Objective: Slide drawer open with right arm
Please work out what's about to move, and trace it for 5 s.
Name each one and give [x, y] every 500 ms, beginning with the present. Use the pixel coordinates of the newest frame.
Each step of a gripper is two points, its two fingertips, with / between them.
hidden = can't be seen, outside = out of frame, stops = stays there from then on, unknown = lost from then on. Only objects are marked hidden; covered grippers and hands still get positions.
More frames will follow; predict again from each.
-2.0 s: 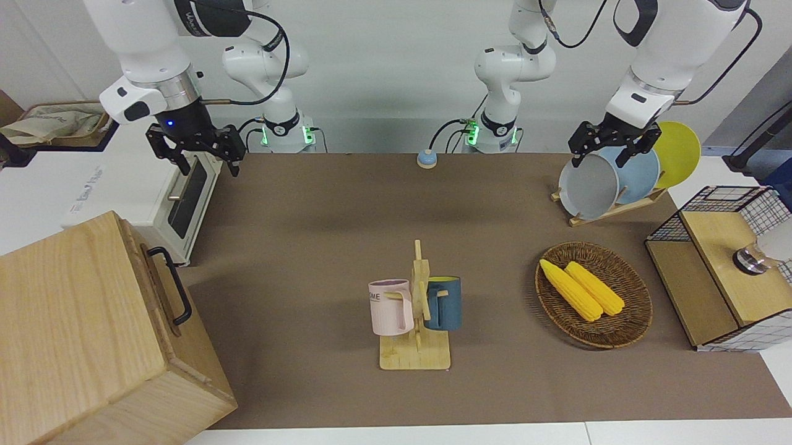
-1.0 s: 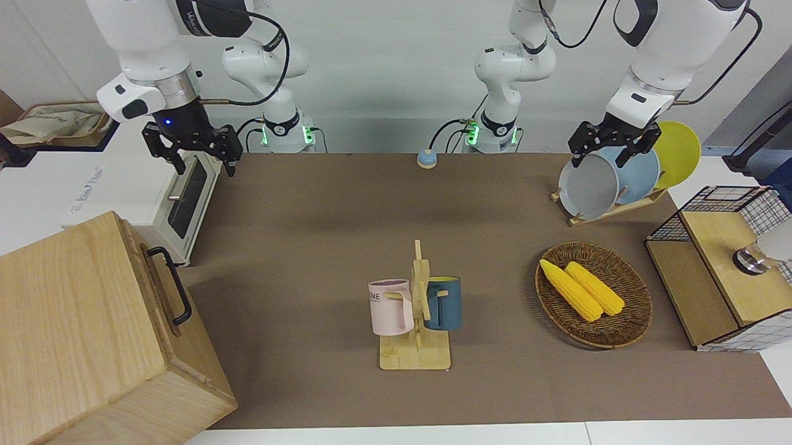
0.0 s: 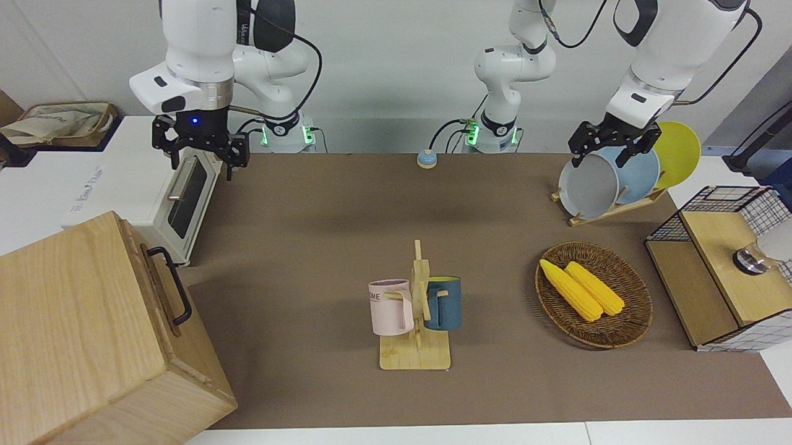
wooden drawer with black handle: [106, 330] [106, 330] [106, 330] [106, 330] [106, 330] [106, 330] [110, 328] [116, 326] [138, 314] [170, 297] [190, 286]
small green packet: hidden hidden hidden hidden hidden hidden hidden hidden [168, 283] [198, 268] [221, 256]
robot's right gripper: [179, 167]/[229, 177] [181, 178]/[229, 195] [172, 219]/[214, 237] [177, 252]/[206, 270] [172, 262]/[194, 282] [156, 271]/[179, 291] [160, 284]/[166, 289] [165, 282]/[169, 286] [195, 268]/[198, 272] [232, 249]/[235, 253] [256, 237]/[259, 242]

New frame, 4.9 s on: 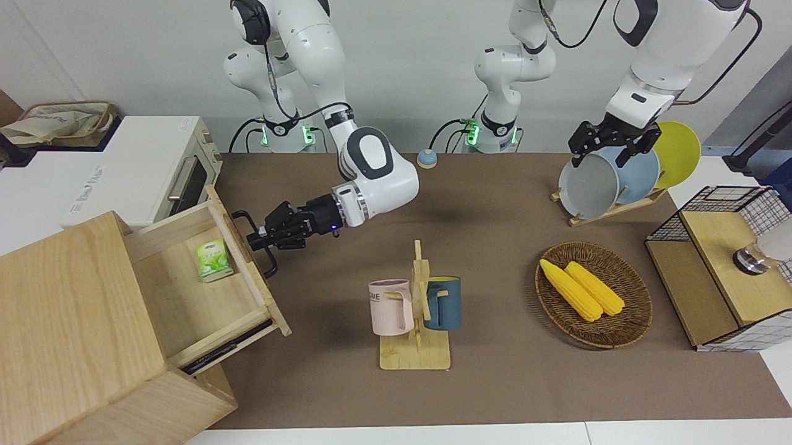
wooden drawer with black handle: [184, 289] [206, 278] [222, 271] stops
small green packet: [214, 260] [239, 248] [256, 239] stops
robot's right gripper: [248, 241]/[251, 246] [273, 229]/[275, 233] [290, 220]/[292, 224] [290, 219]/[292, 225] [292, 207]/[301, 231] [303, 200]/[312, 226] [327, 190]/[335, 215] [332, 185]/[348, 209] [317, 183]/[348, 204] [288, 156]/[330, 173] [259, 132]/[307, 143]

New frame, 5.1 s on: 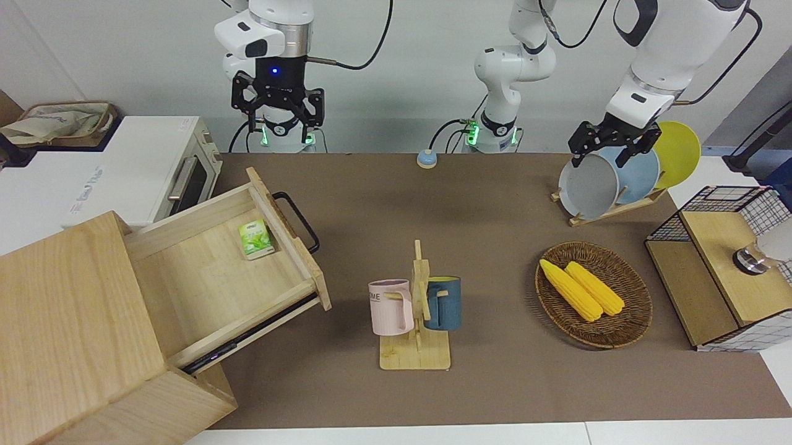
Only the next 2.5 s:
robot's right gripper: [256, 130]/[304, 140] [214, 138]/[261, 143] [192, 165]/[238, 166] [182, 173]/[228, 170] stops

